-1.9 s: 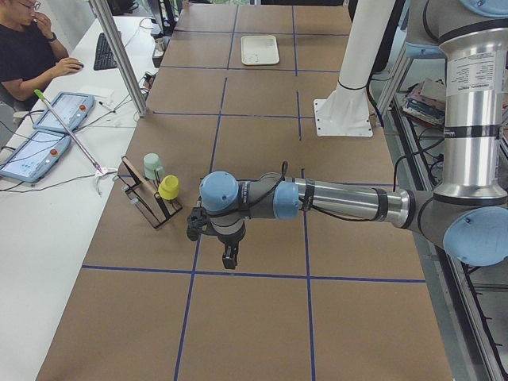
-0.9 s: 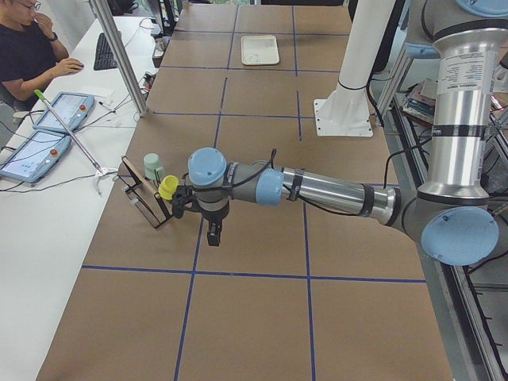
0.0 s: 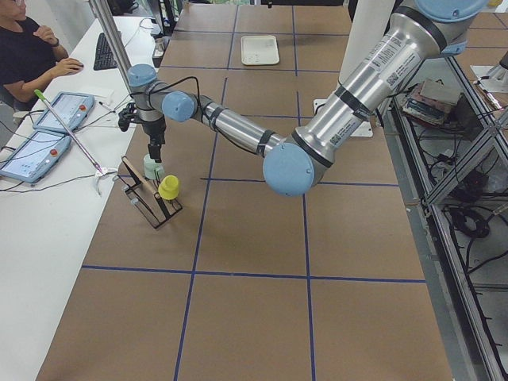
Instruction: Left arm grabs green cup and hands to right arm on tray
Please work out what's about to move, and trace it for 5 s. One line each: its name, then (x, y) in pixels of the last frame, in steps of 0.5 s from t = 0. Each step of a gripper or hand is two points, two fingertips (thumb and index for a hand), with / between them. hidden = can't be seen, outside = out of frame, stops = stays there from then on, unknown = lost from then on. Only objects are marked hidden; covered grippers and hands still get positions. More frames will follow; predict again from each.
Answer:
pale green cup: (154, 166) (154, 166) (154, 166) (153, 165) (152, 162) (151, 160) (172, 140) (193, 120) (214, 100) (231, 85) (247, 70)
human hand on the left: (77, 62)/(83, 65) (77, 62)/(83, 65) (73, 60)/(79, 63) (70, 58)/(76, 60) (67, 55)/(72, 57) (63, 52)/(69, 53) outside outside outside outside outside
human hand on the right: (37, 31)/(34, 33) (50, 58)/(48, 64) outside outside outside outside outside outside outside outside outside
robot's left gripper: (159, 163)/(163, 146) (144, 160)/(148, 144) (145, 166)/(149, 150) (150, 170)/(154, 155) (152, 174)/(156, 159) (150, 163)/(152, 151) (154, 140)/(155, 127) (192, 124)/(192, 112) (218, 105)/(215, 92) (236, 86)/(233, 71) (244, 75)/(241, 61)
robot's right gripper: (269, 10)/(264, 5) (270, 11)/(264, 7) (270, 12)/(265, 8) (270, 13)/(265, 8) (269, 13)/(264, 9) (269, 13)/(264, 9) (269, 13)/(264, 9) (261, 18)/(256, 15) (252, 28)/(248, 26) (252, 41)/(249, 42) (257, 40)/(256, 47)

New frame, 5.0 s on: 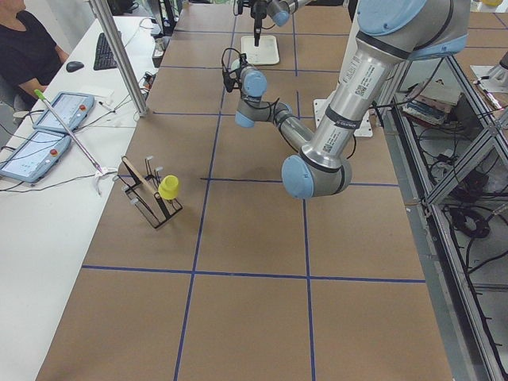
pale green cup: (247, 71) (257, 61) (264, 58) (271, 56) (277, 54) (279, 53) (280, 52) (281, 52) (281, 52) (282, 52) (273, 50)
robot's left gripper: (244, 76)/(241, 61) (258, 68)/(253, 55) (274, 65)/(268, 52) (281, 66)/(275, 54) (281, 64)/(275, 52) (284, 63)/(278, 52) (284, 60)/(278, 49) (284, 59)/(277, 48) (284, 62)/(276, 47) (281, 66)/(272, 51) (260, 86)/(252, 70)
robot's right gripper: (257, 40)/(256, 47) (269, 36)/(268, 51) (273, 32)/(272, 50) (275, 30)/(274, 48) (280, 30)/(279, 49) (282, 30)/(280, 50) (282, 31)/(280, 50) (283, 40)/(282, 48) (283, 44)/(283, 45) stops

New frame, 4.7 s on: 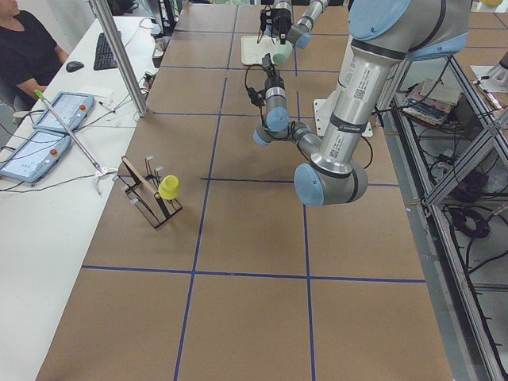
pale green cup: (282, 52) (267, 48) (253, 44) (239, 40) (241, 36) (242, 32) (247, 35) (254, 40) (259, 44) stops
robot's left gripper: (275, 72)/(267, 56) (248, 97)/(240, 80) (224, 134)/(219, 114) (205, 168)/(201, 147) (202, 197)/(201, 176) (196, 218)/(197, 196) (203, 225)/(204, 203) (204, 226)/(206, 204) (205, 225)/(206, 203) (205, 224)/(206, 202) (208, 219)/(209, 197)
robot's right gripper: (282, 45)/(282, 46) (276, 46)/(276, 46) (250, 45)/(251, 45) (239, 39)/(239, 39) (236, 32)/(236, 32) (242, 33)/(242, 33) (254, 36)/(254, 36) (261, 44)/(260, 43) (261, 46)/(261, 45) (261, 45)/(260, 45) (258, 42)/(255, 36)

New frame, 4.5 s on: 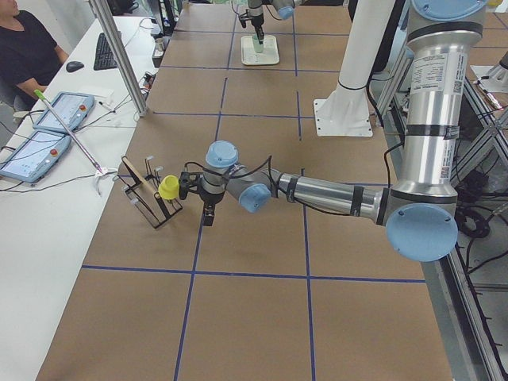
robot's left gripper: (205, 224)/(207, 202) (208, 217)/(209, 195) (211, 205)/(213, 182) (214, 220)/(219, 195) (237, 261)/(242, 233) (246, 258)/(247, 229) (248, 251)/(251, 222) (253, 256)/(255, 227) (253, 266)/(255, 237) stops
robot's right gripper: (261, 45)/(260, 45) (258, 40)/(255, 34) (257, 23)/(254, 17) (259, 15)/(257, 8) (266, 14)/(263, 7) (266, 13)/(263, 7) (265, 12)/(262, 6) stops

